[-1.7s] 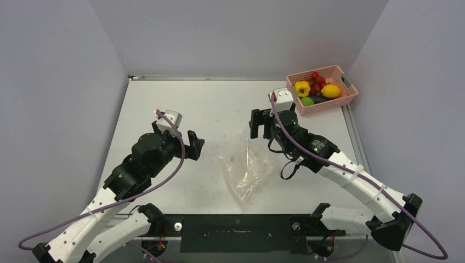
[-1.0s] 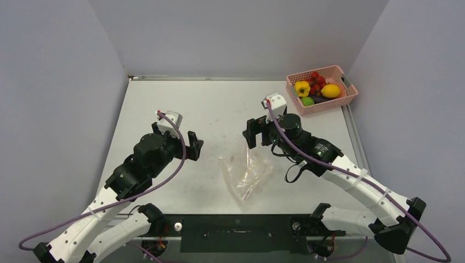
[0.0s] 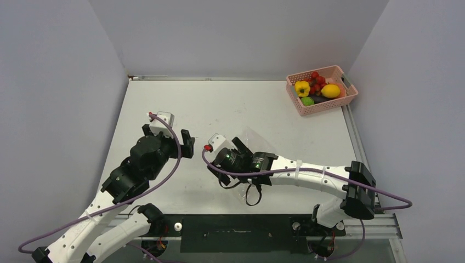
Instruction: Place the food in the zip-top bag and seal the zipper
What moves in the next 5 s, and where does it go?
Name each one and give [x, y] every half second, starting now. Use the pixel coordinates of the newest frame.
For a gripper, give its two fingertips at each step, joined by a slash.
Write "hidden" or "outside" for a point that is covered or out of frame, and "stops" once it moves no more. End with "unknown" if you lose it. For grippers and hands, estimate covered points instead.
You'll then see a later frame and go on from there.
clear zip-top bag: [248, 164] [249, 163] [249, 162] [249, 162] [249, 162] [249, 161] [250, 160] [251, 156] [247, 148] [239, 142] [231, 139]
robot's left gripper: [169, 133]/[193, 137] [143, 135]/[169, 132] [142, 135]/[168, 132] [142, 135]/[168, 132] [142, 135]/[168, 132] [141, 135]/[168, 132] [142, 135]/[168, 132] [142, 135]/[168, 132] [147, 135]/[172, 133] [167, 136]/[190, 138] [189, 140]/[209, 142]
robot's right gripper: [224, 173]/[240, 155] [220, 183]/[234, 164] [221, 188]/[231, 169] [225, 184]/[235, 166] [229, 183]/[235, 167] [231, 177]/[235, 169] [233, 172]/[234, 171] [238, 161]/[239, 159] [247, 146]/[249, 145] [248, 137]/[250, 137] [239, 137]/[241, 137]

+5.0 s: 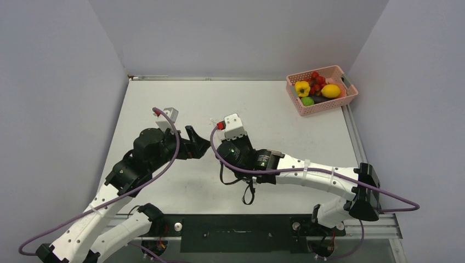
clear zip-top bag: [231, 139] [226, 143] [224, 146] [225, 146] [223, 141] [216, 134] [209, 130] [206, 133] [203, 137] [200, 140] [199, 140]
robot's left gripper: [191, 141]/[210, 142] [204, 145]/[221, 144] [208, 150]/[224, 148] [211, 154]/[219, 153] [206, 151]/[206, 151] [191, 140]/[192, 140] [185, 131]/[186, 131] [187, 132]/[188, 133] [189, 135]/[190, 136] stops
robot's right gripper: [238, 138]/[240, 137] [232, 140]/[234, 139] [229, 144]/[231, 143] [234, 144]/[236, 143] [243, 144]/[245, 144] [247, 141]/[249, 140] [234, 134]/[236, 134] [229, 138]/[231, 138] [223, 141]/[231, 140] [214, 139]/[226, 134] [202, 141]/[214, 136]

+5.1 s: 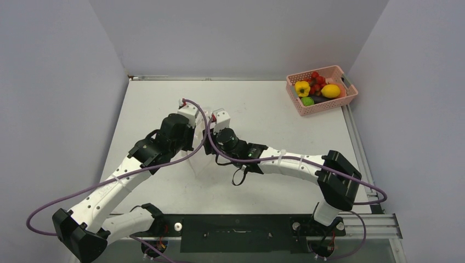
clear zip-top bag: [199, 140] [199, 138] [200, 134] [199, 133] [199, 131] [195, 132] [191, 135] [190, 139] [188, 142] stops
robot's left gripper: [191, 136]/[192, 137] [189, 136]/[192, 136] [188, 135]/[192, 137] [186, 135]/[189, 136] [185, 135]/[186, 135] [178, 132]/[179, 132] [176, 132]/[177, 132] [179, 134]/[180, 134] stops
robot's right gripper: [203, 141]/[213, 137] [208, 140]/[210, 140] [209, 133]/[211, 132] [211, 130]/[213, 130] [211, 130]/[213, 130] [218, 130]/[220, 130] [212, 142]/[213, 141] [211, 142]/[214, 141] [205, 134]/[219, 131] [225, 120]/[244, 118] [263, 100]/[282, 104]

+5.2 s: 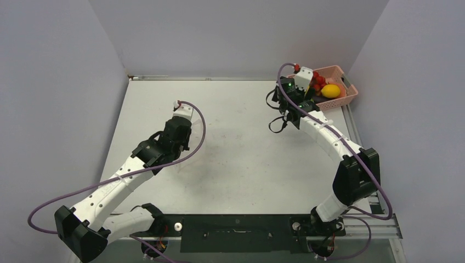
pink plastic produce basket: [321, 90] [321, 90] [321, 90] [321, 90] [319, 90] [305, 97] [286, 109] [266, 120] [257, 131] [257, 136] [257, 137]
yellow lemon: [331, 91] [331, 91] hidden hidden hidden hidden hidden [268, 114] [266, 120] [266, 126] hidden
robot's right gripper: [282, 95]/[299, 101] [302, 98]/[317, 107] [318, 98]/[329, 108] [320, 97]/[329, 106] [320, 103]/[323, 106] [321, 106]/[323, 108] [301, 112]/[303, 113] [286, 123]/[288, 123] [277, 136]/[280, 136] [280, 144]/[283, 144] [271, 137]/[282, 136]

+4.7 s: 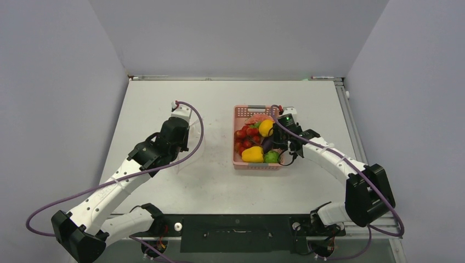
clear zip-top bag: [185, 144] [185, 144] [185, 144] [185, 144] [185, 144] [186, 143] [189, 142] [192, 142] stops
robot's left gripper: [181, 137]/[182, 137] [181, 137]/[182, 137] [181, 137]/[182, 137] [181, 137]/[182, 137] [180, 137]/[181, 137] [182, 136]/[183, 136] [186, 133]/[187, 133] [188, 135]/[189, 135] [192, 137]/[193, 137] stops
robot's right gripper: [277, 143]/[287, 143] [258, 134]/[270, 132] [233, 142]/[246, 139] [230, 147]/[241, 145] [232, 149]/[237, 148] [236, 149]/[238, 148] [237, 149]/[242, 149] [238, 143]/[250, 140] [251, 128]/[273, 127] [258, 120]/[280, 121] [258, 121]/[278, 122]

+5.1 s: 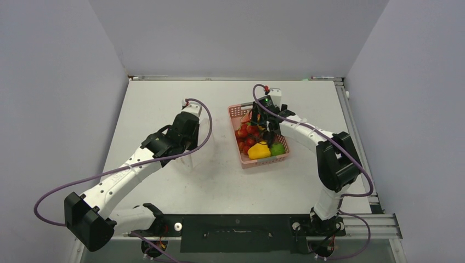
yellow lemon: [264, 122] hidden hidden [245, 116] [229, 127] [213, 138] [202, 145] [190, 149] [186, 150] stops
robot's right gripper: [258, 121]/[276, 123] [260, 120]/[272, 122] [255, 112]/[269, 114] [240, 118]/[254, 117] [227, 130]/[239, 127] [208, 143]/[219, 137] [201, 145]/[212, 140] [196, 145]/[212, 138] [198, 145]/[215, 137] [209, 140]/[227, 132] [230, 140]/[251, 134]

